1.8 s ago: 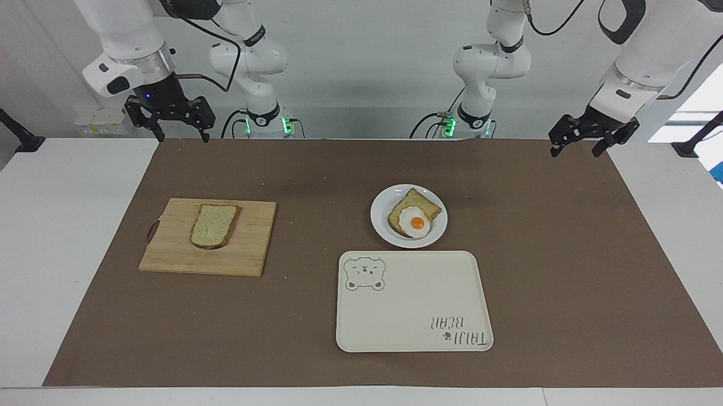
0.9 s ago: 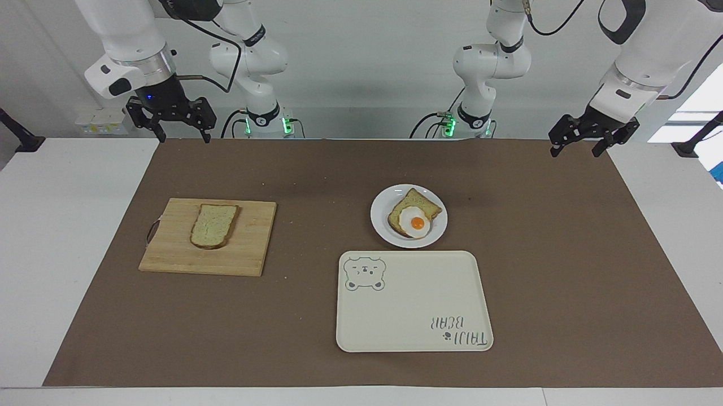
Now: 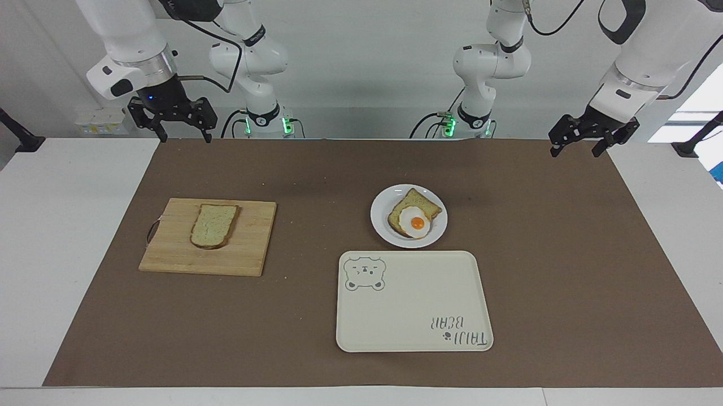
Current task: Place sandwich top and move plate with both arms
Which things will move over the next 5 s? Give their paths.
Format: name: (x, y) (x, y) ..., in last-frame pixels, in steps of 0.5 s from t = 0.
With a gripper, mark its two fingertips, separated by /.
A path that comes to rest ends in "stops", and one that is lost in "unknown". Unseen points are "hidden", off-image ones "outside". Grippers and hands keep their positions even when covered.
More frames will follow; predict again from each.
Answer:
robot's right gripper: (166, 139)/(207, 140) (168, 140)/(209, 140) (168, 140)/(209, 140) (168, 141)/(208, 141) (168, 149)/(208, 149) (165, 166)/(204, 162) (177, 183)/(214, 179) (181, 209)/(215, 203) (181, 216)/(213, 212) (184, 222)/(214, 219) (187, 226)/(215, 222)

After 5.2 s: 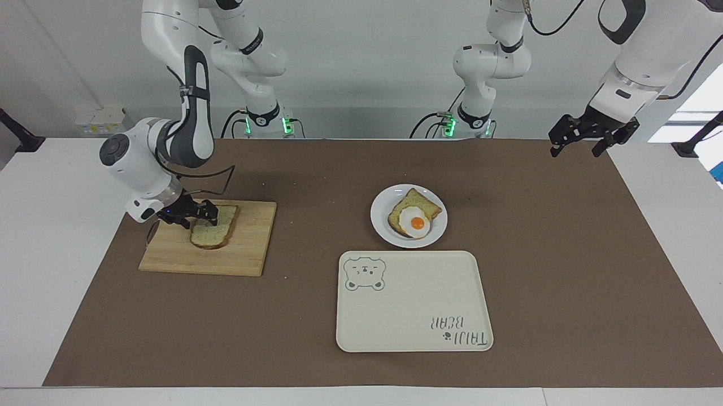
plain bread slice: (215, 226) (216, 226) (216, 226) (217, 225) (225, 212) (262, 204) (313, 200) (353, 199) (387, 197) (401, 195) (413, 204)
robot's left gripper: (556, 153)/(594, 153) (556, 153)/(594, 153) (556, 153)/(594, 153) (556, 153)/(594, 153) (556, 153)/(594, 153) (556, 153)/(594, 153) (556, 153)/(594, 153) (552, 153)/(589, 153) (539, 171)/(574, 173) (533, 181)/(566, 184) (520, 185)/(552, 191)
robot's right gripper: (188, 226)/(214, 223) (195, 227)/(205, 226) (199, 227)/(201, 227) (198, 225)/(201, 225) (199, 210)/(202, 210) (241, 205)/(244, 204) (293, 202)/(296, 201) (344, 198)/(347, 197) (382, 195)/(385, 194) (394, 202)/(397, 201) (394, 209)/(397, 208)

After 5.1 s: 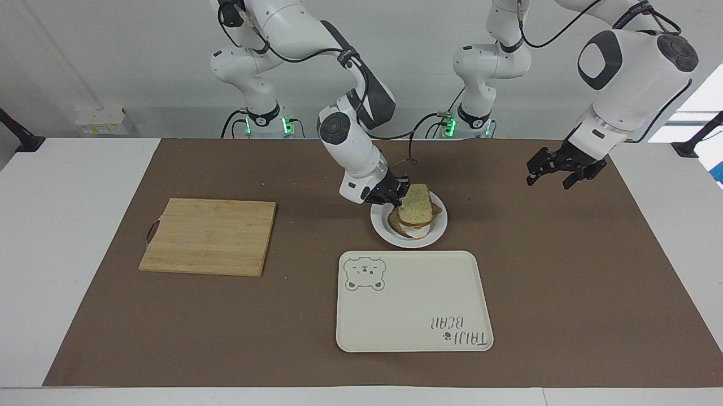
plain bread slice: (415, 205) (408, 211) (408, 211) (407, 211) (406, 211) (403, 210) (403, 210) (405, 214) (412, 207) (420, 218) (429, 245)
round white plate: (409, 215) (409, 215) (409, 215) (409, 215) (408, 215) (407, 214) (407, 215) (410, 218) (417, 212) (424, 223) (434, 251)
toast slice with egg: (413, 213) (413, 213) (413, 213) (413, 213) (412, 213) (410, 212) (410, 212) (413, 215) (420, 209) (427, 218) (436, 245)
fried egg: (415, 222) (415, 222) (415, 222) (415, 222) (414, 222) (412, 221) (412, 220) (415, 224) (422, 218) (432, 229) (443, 257)
robot's left gripper: (519, 186)/(550, 193) (502, 198)/(531, 206) (453, 212)/(478, 221) (438, 222)/(453, 227) (432, 224)/(443, 228) (428, 220)/(433, 221) (430, 219)/(433, 219) (435, 222)/(437, 222) (441, 215)/(443, 216) (449, 215)/(449, 217) (461, 245)/(462, 246)
robot's right gripper: (394, 209)/(397, 208) (386, 213)/(398, 209) (349, 229)/(380, 220) (297, 225)/(331, 218) (244, 203)/(282, 200) (202, 176)/(242, 176) (175, 151)/(216, 153) (175, 139)/(217, 139) (176, 140)/(217, 140) (161, 128)/(204, 127) (158, 127)/(201, 125)

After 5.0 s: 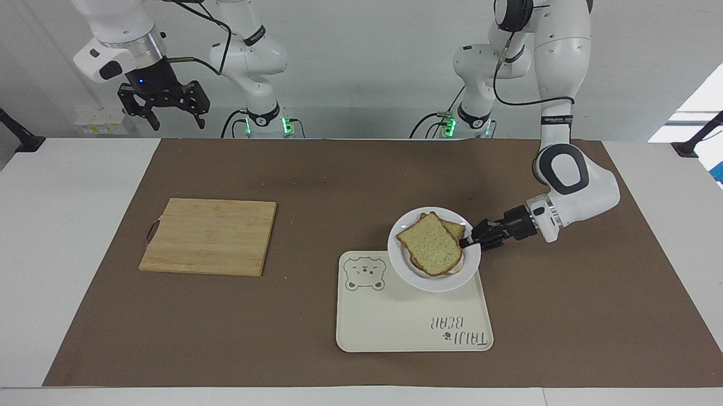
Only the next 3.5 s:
plain bread slice: (429, 244) (425, 283) (411, 292) stops
round white plate: (434, 249) (430, 288) (416, 297) stops
toast slice with egg: (436, 244) (431, 282) (418, 291) stops
fried egg: (443, 256) (440, 295) (425, 303) stops
robot's left gripper: (461, 244)/(462, 245) (457, 279)/(458, 279) (452, 286)/(457, 287) (489, 267)/(506, 268) (531, 237)/(562, 236) (554, 186)/(590, 186) (561, 162)/(598, 162) (561, 161)/(598, 161)

